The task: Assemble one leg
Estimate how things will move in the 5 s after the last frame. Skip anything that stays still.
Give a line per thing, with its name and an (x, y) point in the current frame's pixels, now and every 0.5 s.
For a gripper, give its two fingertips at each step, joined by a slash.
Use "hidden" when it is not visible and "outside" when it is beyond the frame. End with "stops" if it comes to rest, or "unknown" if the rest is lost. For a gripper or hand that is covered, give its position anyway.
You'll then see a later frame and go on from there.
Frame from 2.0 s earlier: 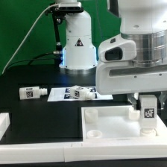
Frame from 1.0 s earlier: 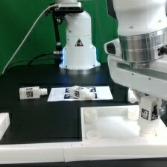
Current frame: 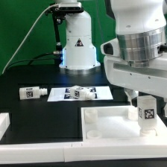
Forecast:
gripper: (139, 106)/(164, 114) (132, 106)/(163, 109) (135, 109)/outside (144, 108)/(159, 109) (145, 108)/(156, 112) (147, 109)/(151, 115) (142, 105)/(159, 116) (136, 108)/(165, 113) (132, 111)/(165, 110) (141, 110)/(155, 111) (140, 110)/(153, 113)

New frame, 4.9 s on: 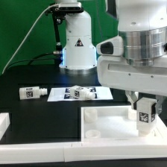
gripper: (141, 110)/(154, 112) (144, 109)/(152, 114) (141, 108)/(155, 115) (139, 108)/outside (133, 114)/(166, 112) (142, 114)/(158, 114) (143, 113)/(156, 115) (146, 113)/(153, 117) (140, 112)/(159, 118) (134, 113)/(166, 116) (141, 115)/outside

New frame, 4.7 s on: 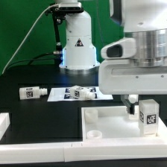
gripper: (136, 114)/outside (144, 114)/(166, 114) (143, 114)/(157, 117) (147, 113)/(154, 118) (137, 112)/(164, 117) (133, 115)/(165, 116) (140, 116)/(161, 115) (142, 115)/(156, 117) (143, 114)/(149, 118) (138, 112)/(155, 120) (131, 114)/(163, 117)

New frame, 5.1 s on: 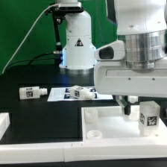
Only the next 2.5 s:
gripper: (131, 114)/(163, 117) (141, 114)/outside (143, 114)/(158, 115) (141, 113)/(152, 117) (143, 112)/(149, 117) (147, 111)/(146, 117)

